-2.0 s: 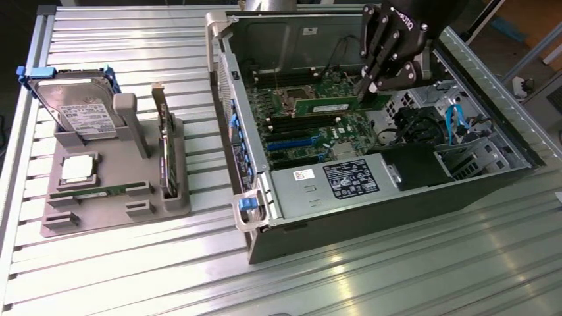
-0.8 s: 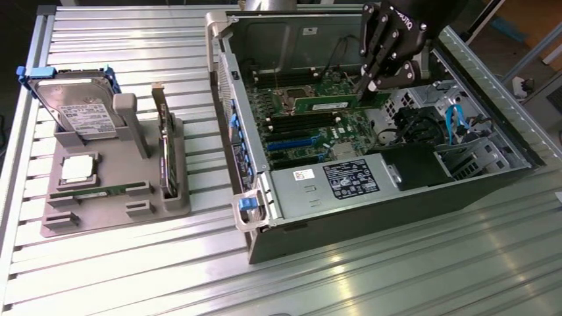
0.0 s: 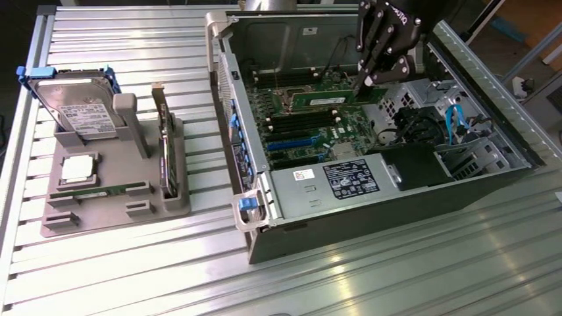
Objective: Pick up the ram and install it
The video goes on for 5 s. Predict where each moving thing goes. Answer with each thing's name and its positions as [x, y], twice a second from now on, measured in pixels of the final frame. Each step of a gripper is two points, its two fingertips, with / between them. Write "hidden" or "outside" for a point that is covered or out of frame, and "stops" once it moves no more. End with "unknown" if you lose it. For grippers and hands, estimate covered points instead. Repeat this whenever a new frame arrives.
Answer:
green RAM stick: [339, 98] [336, 92] [332, 86] [329, 80] [326, 74] [324, 68] [321, 62] [317, 55] [312, 49] stops
gripper: [360, 88]/[361, 89] [358, 83]/[358, 85] [355, 78]/[355, 79] [351, 70]/[351, 72] [348, 65]/[348, 66] [344, 57]/[344, 59] [340, 51]/[341, 53] [337, 45]/[338, 46] [333, 38]/[334, 39] [331, 34]/[331, 35] [331, 33]/[331, 34]

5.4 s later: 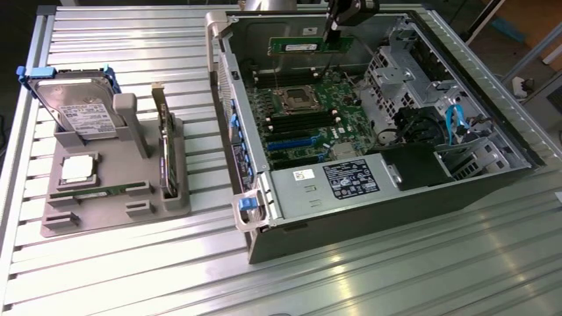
green RAM stick: [310, 45] [310, 45] [310, 45] [311, 45] [311, 45] [311, 46] [310, 49] [308, 54] [307, 60] [305, 66] [303, 73]
gripper: [331, 33]/[331, 34] [331, 33]/[331, 34] [331, 33]/[332, 35] [331, 33]/[332, 34] [331, 33]/[332, 35] [331, 34]/[331, 35] [329, 38]/[330, 39] [327, 44]/[328, 45] [326, 48]/[326, 49] [324, 54]/[324, 55] [321, 62]/[321, 63]

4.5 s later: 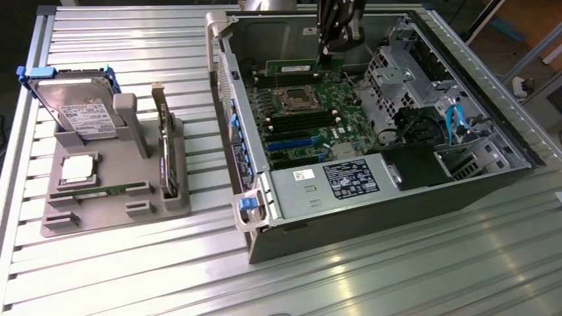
green RAM stick: [305, 66] [303, 73] [302, 78] [302, 80] [301, 81] [301, 83] [300, 85] [300, 87] [299, 89] stops
gripper: [324, 54]/[324, 55] [321, 62]/[321, 63] [319, 68]/[320, 69] [319, 70]/[319, 71] [318, 71]/[318, 72] [318, 72]/[318, 73] [317, 75]/[317, 76] [316, 77]/[316, 78] [315, 79]/[316, 80] [315, 82]/[315, 83] [314, 84]/[314, 85]

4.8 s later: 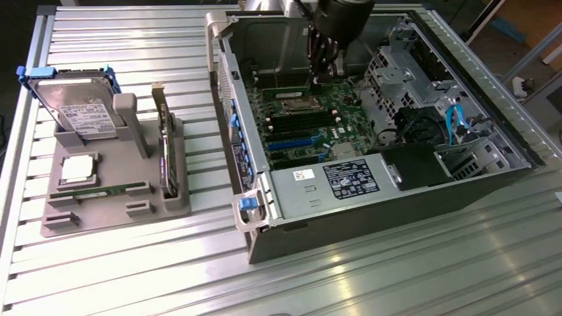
green RAM stick: [298, 92] [297, 95] [296, 98] [296, 99] [296, 100] [300, 100] [305, 99] [306, 99] stops
gripper: [314, 83]/[314, 84] [313, 86]/[313, 87] [312, 88]/[313, 89] [312, 90]/[312, 91] [311, 90]/[312, 91] [316, 90]/[316, 91] [321, 90]/[321, 90] stops

